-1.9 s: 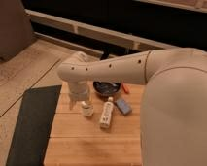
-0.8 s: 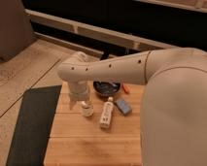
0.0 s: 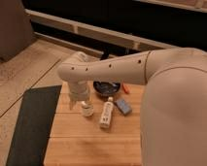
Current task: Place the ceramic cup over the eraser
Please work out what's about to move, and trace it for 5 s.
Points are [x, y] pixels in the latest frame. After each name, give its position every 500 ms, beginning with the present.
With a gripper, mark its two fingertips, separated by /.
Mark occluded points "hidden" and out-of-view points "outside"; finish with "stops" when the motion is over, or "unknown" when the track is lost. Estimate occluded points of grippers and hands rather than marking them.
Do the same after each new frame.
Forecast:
robot's right gripper: [72, 109]/[93, 107] [72, 106]/[92, 103] [72, 96]/[91, 91] [73, 95]/[92, 91] [79, 91]/[97, 86] [75, 95]/[92, 90] [71, 100]/[88, 94] [73, 102]/[90, 97] [76, 102]/[93, 97] [78, 104]/[95, 99] [77, 106]/[92, 101]

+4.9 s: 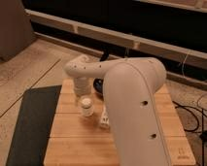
white ceramic cup: [87, 107] [86, 103] [86, 96] [84, 82] [84, 69] [85, 63] [81, 63] [76, 64] [75, 65] [77, 67] [77, 69]
robot's right gripper: [77, 105]/[93, 100] [81, 106]/[88, 104] [85, 93]/[87, 92] [83, 80]/[84, 80] [82, 65]/[83, 64] [84, 60]/[86, 60] [83, 60]/[84, 60] [77, 62]/[78, 62] [74, 62]/[75, 62] [77, 65]/[79, 65] [78, 67]/[79, 67]

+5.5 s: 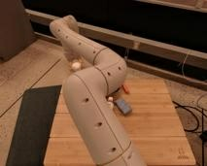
white ceramic cup: [77, 71] [77, 72] [79, 74] [81, 76] [79, 75] [77, 75] [79, 77] [82, 80] [83, 81] [82, 81] [82, 82]
robot's right gripper: [78, 70]/[79, 69] [78, 70]/[79, 70] [79, 72]/[80, 72] [82, 73]/[83, 73] [82, 72]/[83, 71] [78, 73]/[79, 72] [80, 76]/[81, 76] [83, 80]/[84, 80] [79, 81]/[89, 78] [76, 82]/[88, 79] [76, 82]/[88, 79]

